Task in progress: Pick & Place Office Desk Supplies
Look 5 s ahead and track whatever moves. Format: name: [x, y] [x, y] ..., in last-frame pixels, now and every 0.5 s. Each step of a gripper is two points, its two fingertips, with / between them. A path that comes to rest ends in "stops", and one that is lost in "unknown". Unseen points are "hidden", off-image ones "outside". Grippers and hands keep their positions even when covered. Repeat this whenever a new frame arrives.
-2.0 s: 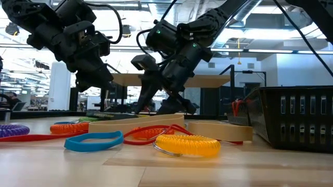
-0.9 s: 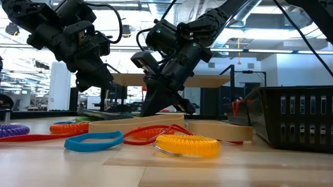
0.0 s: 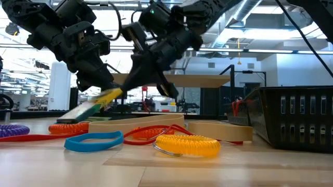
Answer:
yellow Crayola crayon box: [91, 106] [98, 99] [108, 85] [136, 44] [170, 30] [203, 15] [236, 6] [265, 4] [295, 2] [301, 11] [301, 21]
robot's left gripper: [113, 89]/[113, 82] [125, 72]/[125, 64] [127, 34]/[126, 23] [124, 37]/[123, 28] [124, 37]/[124, 28] [124, 37]/[124, 29] [124, 39]/[124, 30] [124, 53]/[125, 45] [126, 50]/[126, 42] stops
robot's right gripper: [122, 90]/[122, 90] [126, 82]/[126, 82] [128, 64]/[128, 64] [157, 22]/[157, 22] outside outside outside outside outside outside outside

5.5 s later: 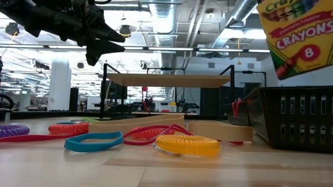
yellow Crayola crayon box: [301, 32] [305, 39] [308, 44] [303, 45] [298, 47] [295, 51] [299, 68] [302, 80] [303, 88] [303, 97] [298, 107]
black plastic basket: [295, 119] [295, 119] [295, 119] [295, 119] [295, 119] [294, 119] [293, 119] [292, 119] [290, 119] [287, 119] [286, 119]
robot's right gripper: outside outside outside outside outside outside [325, 23]/[325, 23] [313, 38]/[313, 38] [324, 37]/[324, 37] [327, 64]/[327, 64] [316, 83]/[316, 83]

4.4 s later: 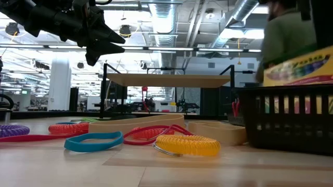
yellow Crayola crayon box: [303, 94] [299, 106] [296, 108] [294, 116] [293, 124] [292, 132] stops
robot's left gripper: [126, 51]/[126, 43] [126, 52]/[126, 44] [126, 52]/[126, 44] [120, 62]/[122, 54] [115, 78]/[120, 64] [100, 103]/[112, 86] [89, 121]/[103, 108] [93, 127]/[106, 115] [102, 127]/[115, 113] stops
robot's right gripper: [325, 54]/[325, 54] [319, 82]/[319, 82] [312, 83]/[313, 83] [322, 83]/[322, 83] [277, 60]/[280, 62] [200, 55]/[205, 59] [179, 51]/[183, 55] [176, 49]/[181, 54] stops

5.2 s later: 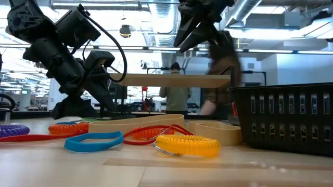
yellow Crayola crayon box: [120, 116] [120, 116] [120, 116] [117, 116] [120, 114] [126, 112] [135, 104] [144, 85] [157, 42] [165, 18] [167, 8]
robot's left gripper: [103, 125]/[114, 113] [103, 125]/[114, 113] [104, 125]/[114, 113] [108, 120]/[115, 112] [115, 113]/[116, 111] [118, 110]/[119, 108] [124, 103]/[125, 101] [133, 85]/[134, 83] [149, 39]/[149, 37] [157, 18]/[157, 16] [153, 15]/[153, 13]
robot's right gripper: [175, 48]/[180, 53] [175, 48]/[180, 53] [175, 48]/[180, 53] [175, 48]/[180, 53] [175, 48]/[180, 53] [175, 49]/[180, 53] [178, 53]/[183, 57] [181, 43]/[186, 48] [184, 30]/[189, 35] [199, 13]/[202, 18] [209, 14]/[212, 18]

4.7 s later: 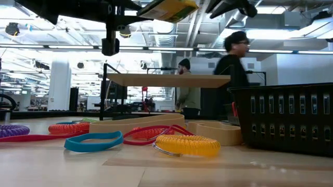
yellow Crayola crayon box: [168, 9] [166, 7] [195, 4] [209, 65] [205, 107] [203, 108] stops
red rubber band: [159, 135] [159, 135] [159, 135] [157, 127] [155, 126] [154, 133] stops
orange-red spiral keychain: [152, 133] [152, 133] [152, 133] [147, 133] [144, 133] stops
robot's left gripper: [155, 17]/[155, 16] [153, 15]/[153, 14] [170, 10]/[170, 9] [204, 10]/[204, 10] [205, 20]/[205, 20] [202, 25]/[203, 16] [178, 77]/[180, 56] [184, 78]/[184, 58] [205, 92]/[205, 70] [198, 105]/[197, 89] [193, 104]/[191, 82]
robot's right gripper: [207, 14]/[210, 18] [209, 14]/[212, 19] [211, 16]/[215, 20] [227, 20]/[231, 24] [230, 20]/[234, 23] [230, 19]/[235, 23] [229, 18]/[233, 22] stops

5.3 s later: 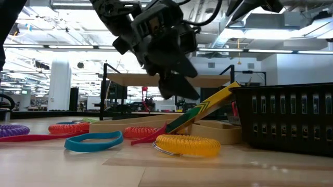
yellow Crayola crayon box: [292, 132] [292, 132] [292, 132] [292, 132] [296, 132] [300, 132] [304, 132] [312, 132] [317, 132] [318, 131] [321, 131]
yellow Crayola crayon box: [202, 109] [201, 109] [199, 109] [199, 109] [201, 109] [203, 109] [204, 109] [214, 107] [219, 106] [220, 103] [224, 89]
black plastic basket: [287, 119] [287, 119] [287, 119] [287, 119] [290, 119] [293, 119] [295, 119] [298, 119] [301, 118] [302, 118] [303, 118]
red rubber band: [153, 135] [152, 136] [151, 137] [151, 137] [151, 137] [150, 137] [150, 138] [148, 140] stops
robot's left gripper: [198, 99]/[196, 77] [208, 109]/[206, 85] [210, 110]/[207, 87] [211, 116]/[207, 96] [211, 120]/[206, 98] [212, 128]/[207, 103] [212, 126]/[208, 104] [211, 121]/[208, 106] [213, 115]/[210, 103] [207, 104]/[205, 95] [207, 88]/[206, 83]

